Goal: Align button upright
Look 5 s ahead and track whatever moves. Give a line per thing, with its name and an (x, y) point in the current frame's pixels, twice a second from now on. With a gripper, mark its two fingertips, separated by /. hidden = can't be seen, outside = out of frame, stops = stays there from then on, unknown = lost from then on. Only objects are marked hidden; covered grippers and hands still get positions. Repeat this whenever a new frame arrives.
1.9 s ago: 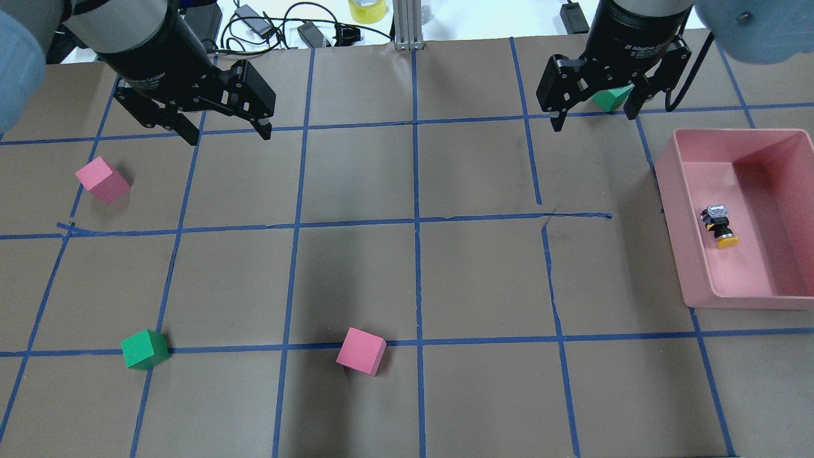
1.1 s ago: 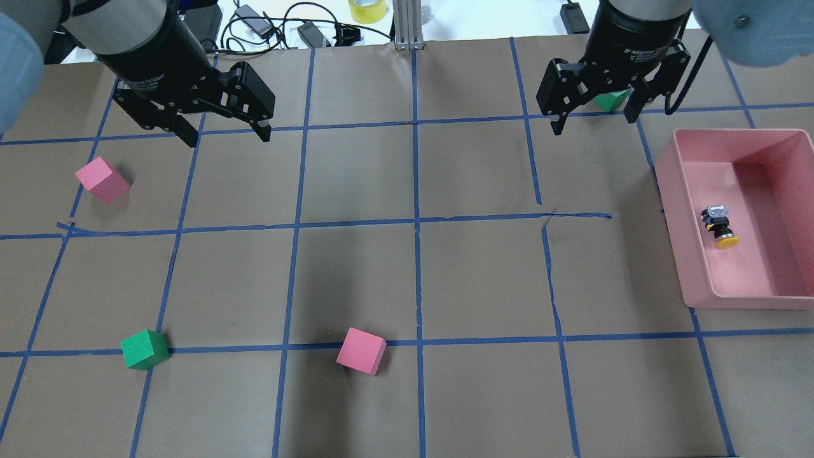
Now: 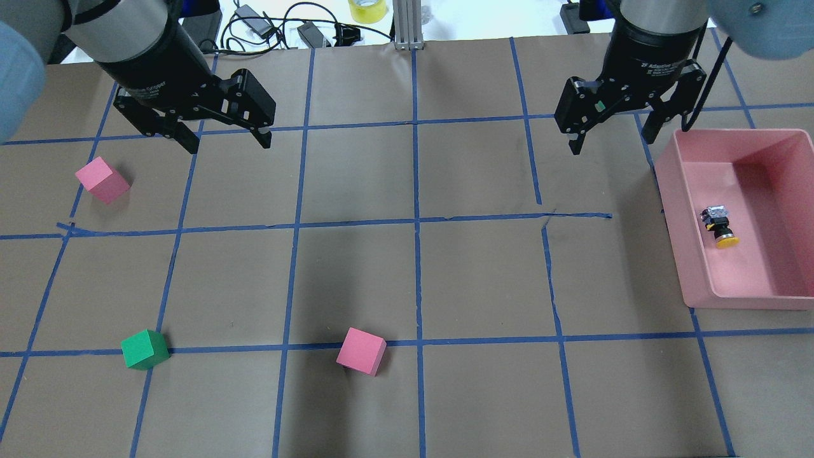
yellow-capped black push button: (720, 226) (720, 226) (720, 226) (720, 226) (720, 226) (720, 226) (720, 226) (720, 226) (721, 226) (726, 218) (736, 201)
robot's right gripper: (575, 149)/(642, 140) (649, 127)/(712, 124) (705, 141)/(764, 139) (714, 179)/(770, 181) (715, 204)/(770, 205) (718, 220)/(769, 220) (710, 232)/(759, 232) (706, 236)/(754, 237) (711, 240)/(743, 240) (719, 233)/(740, 233) (734, 211)/(757, 211)

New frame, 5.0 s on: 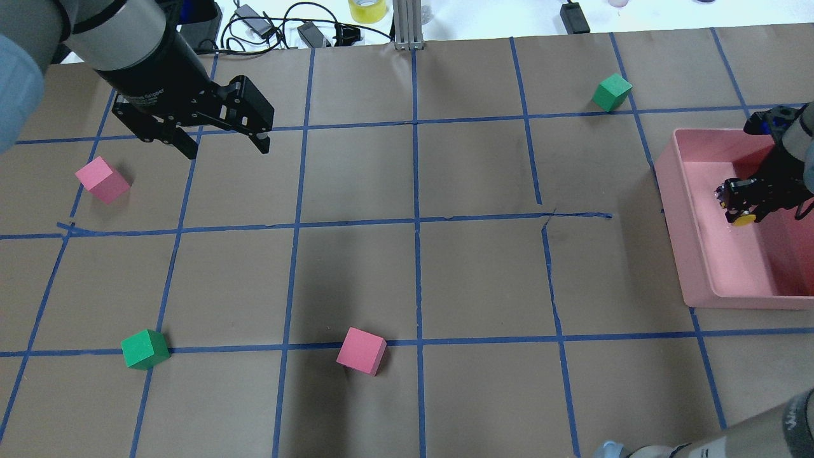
yellow-capped black push button: (736, 204) (725, 158) (670, 134) (594, 147) (518, 159) (474, 174) (446, 184) (429, 184) (415, 185) (407, 188) (401, 193)
robot's right gripper: (733, 213)/(756, 212) (723, 167)/(747, 164) (665, 148)/(688, 144) (576, 157)/(599, 154) (509, 172)/(531, 170) (468, 188)/(489, 187) (441, 195)/(461, 196) (427, 195)/(446, 197) (412, 196)/(431, 198) (400, 200)/(419, 203) (397, 204)/(416, 207)

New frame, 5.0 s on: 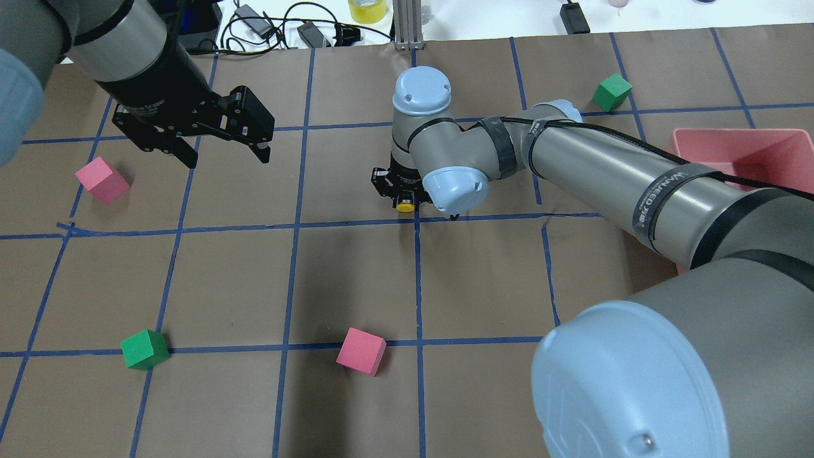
robot's left gripper: (197, 162)/(264, 156) (197, 167)/(265, 161) (197, 168)/(264, 162) (197, 168)/(264, 163) (196, 169)/(264, 163) (197, 174)/(264, 169) (197, 178)/(264, 172) (197, 180)/(264, 176) (196, 182)/(264, 178) (197, 185)/(264, 182) (193, 187)/(261, 184)
robot's right gripper: (397, 204)/(416, 207) (395, 206)/(414, 209) (395, 207)/(414, 210) (386, 199)/(422, 205) (391, 178)/(436, 182) (434, 162)/(481, 160) (491, 149)/(542, 146) (527, 146)/(582, 145) (539, 143)/(598, 140) (544, 145)/(605, 141) (545, 142)/(607, 138)

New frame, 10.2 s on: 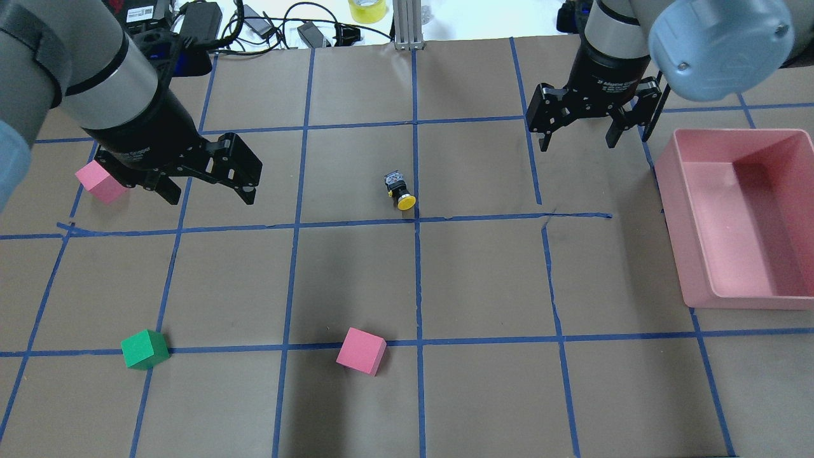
robot's left gripper: (180, 199)/(249, 198) (179, 199)/(249, 198) (179, 199)/(249, 198) (180, 199)/(249, 198) (186, 206)/(254, 205) (212, 203)/(276, 198) (270, 209)/(328, 202) (315, 204)/(367, 194) (357, 208)/(404, 196) (382, 212)/(424, 196) (389, 206)/(425, 191)

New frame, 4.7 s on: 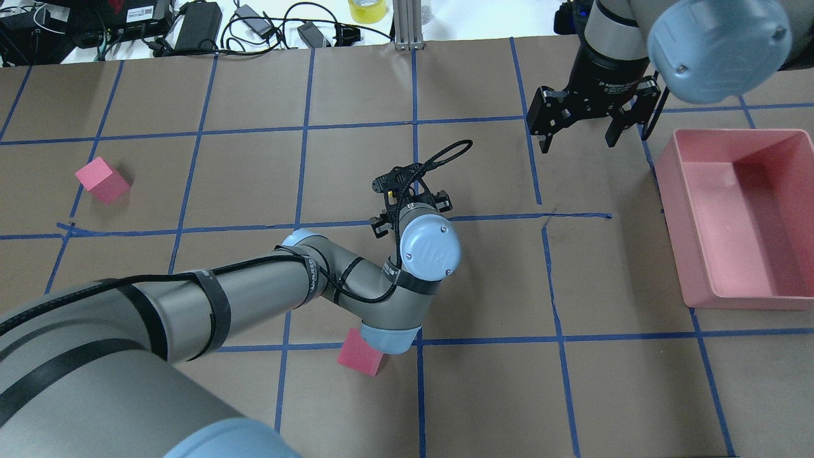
robot's left gripper: (384, 211)/(423, 195) (392, 202)/(426, 188) (392, 199)/(421, 188) (393, 197)/(409, 190) (400, 184)/(418, 178) (397, 187)/(415, 178) (415, 205)/(431, 194) (410, 208)/(426, 197) (411, 205)/(426, 194) (409, 195)/(424, 184) (404, 196)/(419, 184)

